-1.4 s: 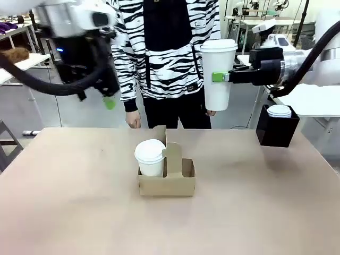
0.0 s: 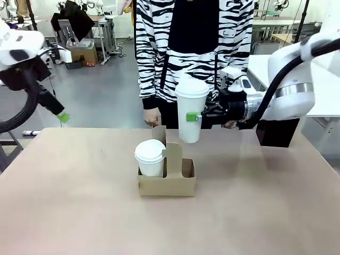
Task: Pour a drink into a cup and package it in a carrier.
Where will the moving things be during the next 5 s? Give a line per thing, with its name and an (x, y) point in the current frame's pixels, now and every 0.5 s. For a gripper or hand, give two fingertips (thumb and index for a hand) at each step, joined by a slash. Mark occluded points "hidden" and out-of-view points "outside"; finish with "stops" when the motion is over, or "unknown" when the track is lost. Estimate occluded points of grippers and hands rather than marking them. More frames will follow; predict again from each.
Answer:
white lidded paper cup: (191, 110) (183, 126) (183, 138) (182, 147) (181, 155) (183, 160) stops
hand on the left: (160, 125)/(156, 126) (151, 127)/(147, 127) (150, 127)/(146, 127) (150, 127)/(146, 127) (151, 127)/(147, 127) (151, 128)/(148, 128) (152, 128)/(148, 128) (153, 127)/(150, 128) (154, 127)/(151, 128) (156, 126)/(152, 127) (168, 108)/(165, 111)
hand on the right: (225, 126)/(227, 128) (215, 124)/(217, 127) (212, 125)/(214, 128) stops
robot's left gripper: (67, 120)/(53, 107) (55, 128)/(47, 113) stops
robot's right gripper: (181, 108)/(187, 117) (171, 122)/(180, 133) (171, 134)/(182, 144) (171, 145)/(182, 155) (170, 154)/(182, 163) (172, 154)/(187, 165) (183, 146)/(195, 158) (204, 135)/(211, 148) (256, 121)/(250, 130) (279, 125)/(270, 132) (279, 124)/(270, 132)

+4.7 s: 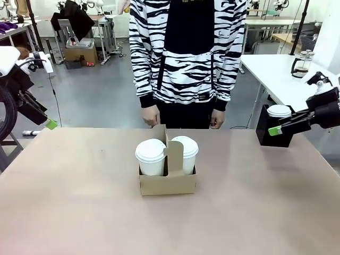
white lidded paper cup: (183, 160) (183, 160) (183, 160) (188, 147) (205, 113) hidden hidden hidden hidden hidden hidden
white lidded paper cup: (152, 163) (152, 163) (152, 163) (159, 148) (196, 111) (240, 87) (266, 77) (287, 71) (300, 69) (303, 68) (303, 68)
brown cardboard cup carrier: (168, 168) (168, 168) (168, 168) (172, 154) (201, 115) (236, 91) (259, 80) (291, 73) (305, 69) (307, 69) (308, 69)
hand on the left: (159, 124)/(156, 126) (175, 98)/(171, 101) (171, 131)/(162, 138) (178, 124)/(172, 126) (209, 82)/(203, 87) (247, 64)/(242, 68) (268, 57)/(265, 60) (308, 47)/(308, 51) (319, 49)/(321, 52) (320, 49)/(318, 54) (246, 93)/(248, 96)
hand on the right: (212, 125)/(212, 128) (215, 123)/(215, 126) (220, 120)/(219, 122) (224, 114)/(222, 117) (218, 106)/(217, 109) outside outside outside outside outside outside

